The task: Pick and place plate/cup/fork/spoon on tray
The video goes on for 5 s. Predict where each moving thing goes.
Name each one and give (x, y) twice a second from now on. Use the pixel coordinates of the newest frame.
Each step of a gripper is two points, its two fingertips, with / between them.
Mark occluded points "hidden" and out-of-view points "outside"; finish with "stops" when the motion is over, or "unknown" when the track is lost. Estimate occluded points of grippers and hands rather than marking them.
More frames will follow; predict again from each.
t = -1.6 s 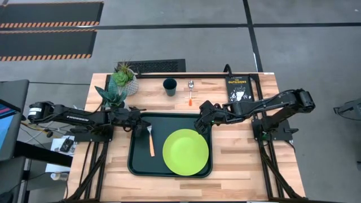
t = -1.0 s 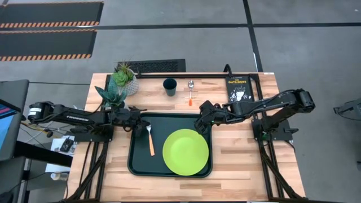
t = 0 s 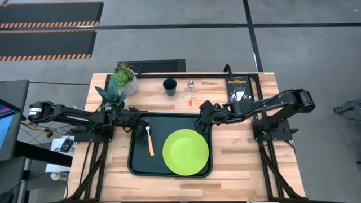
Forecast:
robot's left gripper: (149, 124)/(149, 125) (149, 124)/(149, 124) (148, 121)/(150, 124) (147, 120)/(150, 123) (147, 121)/(150, 124) (152, 118)/(154, 121) (156, 113)/(158, 117) (154, 105)/(158, 108) (143, 115)/(148, 117) (146, 121)/(151, 123) (151, 123)/(155, 125)

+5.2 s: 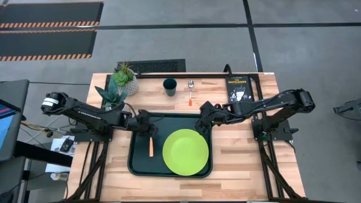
robot's left gripper: (155, 127)/(158, 129) (154, 140)/(154, 141) (152, 141)/(152, 141) (150, 140)/(150, 140) (152, 139)/(152, 139) (152, 124)/(157, 126) (151, 119)/(156, 120) stops
robot's right gripper: (195, 124)/(201, 117) (195, 124)/(201, 117) (195, 124)/(201, 117) (195, 124)/(201, 117) (197, 116)/(206, 112) (193, 107)/(202, 104) (188, 102)/(197, 98) (189, 104)/(196, 101) (192, 103)/(192, 103) (193, 98)/(193, 98) (188, 98)/(194, 95)

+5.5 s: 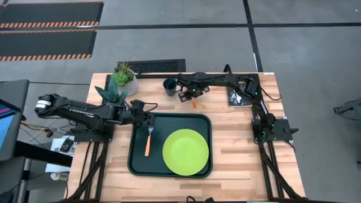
robot's left gripper: (150, 114)/(156, 116) (150, 114)/(156, 115) (150, 114)/(156, 115) (151, 113)/(156, 115) (150, 113)/(156, 115) (150, 113)/(156, 114) (150, 112)/(156, 114) (155, 110)/(160, 111) (162, 103)/(165, 100) (166, 101)/(167, 96) (167, 102)/(168, 96)
robot's right gripper: (189, 98)/(195, 96) (193, 99)/(193, 99) (195, 101)/(195, 101) (192, 101)/(197, 99) (193, 101)/(197, 99) (195, 100)/(196, 100) (198, 103)/(198, 103) (191, 104)/(191, 104) (192, 106)/(192, 106) (189, 99)/(189, 99) (185, 97)/(185, 97)

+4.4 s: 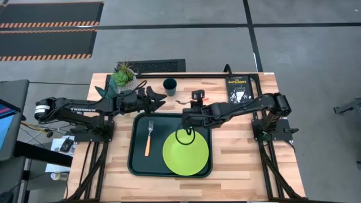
orange-handled spoon: (192, 101) (188, 100) (185, 98) (183, 97) (183, 97) (182, 96) stops
robot's right gripper: (191, 101)/(191, 101) (185, 98)/(185, 98) (184, 97)/(184, 97) (183, 97)/(183, 97) (182, 98)/(182, 98) (182, 96)/(182, 96) (182, 97)/(182, 97) (182, 96)/(182, 96) stops

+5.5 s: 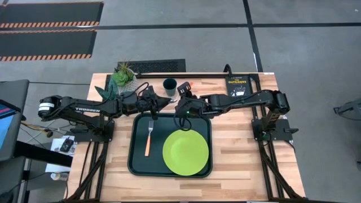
orange-handled spoon: (180, 94) (179, 90) (180, 90) (178, 97) (176, 104) (171, 111) (161, 118) (152, 124) (150, 131) (153, 137) (155, 141)
robot's left gripper: (171, 100)/(171, 99) (171, 100)/(171, 100) (171, 99)/(171, 99) (170, 97)/(170, 96) (169, 105)/(169, 104) (161, 124)/(161, 124) (149, 124)/(149, 124) (148, 121)/(148, 121) (149, 125)/(149, 125) (157, 129)/(157, 129) (157, 129)/(157, 129)
robot's right gripper: (180, 94)/(180, 94) (179, 93)/(179, 93) (178, 97)/(178, 93) (187, 108)/(188, 100) (208, 120)/(210, 113) (220, 133)/(222, 127) (222, 134)/(224, 129) (221, 135)/(222, 131) (218, 136)/(220, 132) stops

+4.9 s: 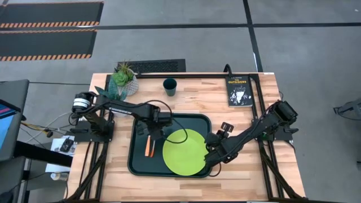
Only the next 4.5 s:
robot's left gripper: (157, 129)/(157, 129) (159, 129)/(159, 129) (159, 129)/(158, 129) (160, 127)/(158, 129) (155, 113)/(154, 114) (132, 96)/(132, 100) (118, 87)/(118, 94) (122, 92)/(122, 98) stops
robot's right gripper: (216, 137)/(218, 132) (216, 137)/(218, 133) (216, 138)/(218, 133) (212, 136)/(214, 132) (187, 124)/(189, 120) (167, 126)/(170, 119) (162, 130)/(165, 123) stops

